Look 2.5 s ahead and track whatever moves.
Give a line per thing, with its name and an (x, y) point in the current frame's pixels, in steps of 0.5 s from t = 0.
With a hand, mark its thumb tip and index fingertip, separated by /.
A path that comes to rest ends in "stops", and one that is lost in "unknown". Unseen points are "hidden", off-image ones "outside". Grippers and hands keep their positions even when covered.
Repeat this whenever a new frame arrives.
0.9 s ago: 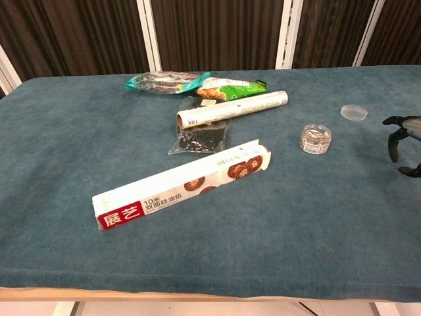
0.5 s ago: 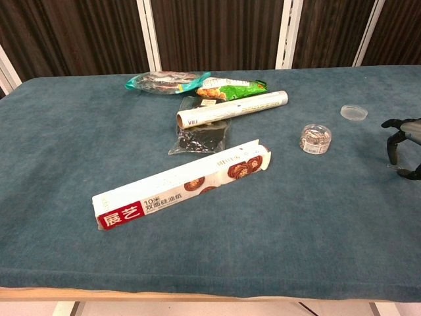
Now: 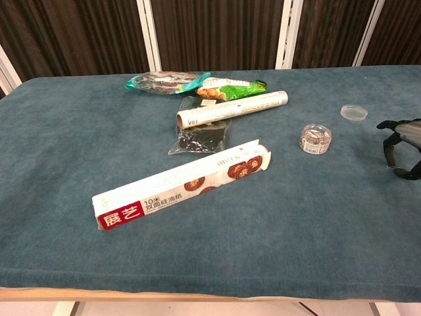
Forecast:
small metal paper clip: (392, 167) (386, 161) (352, 126) (325, 128) (317, 134) (316, 135)
robot hand: (393, 170)/(392, 166) (388, 163)/(387, 160) (353, 127)/(353, 124) (327, 129)/(326, 126) (331, 124)/(324, 115) outside

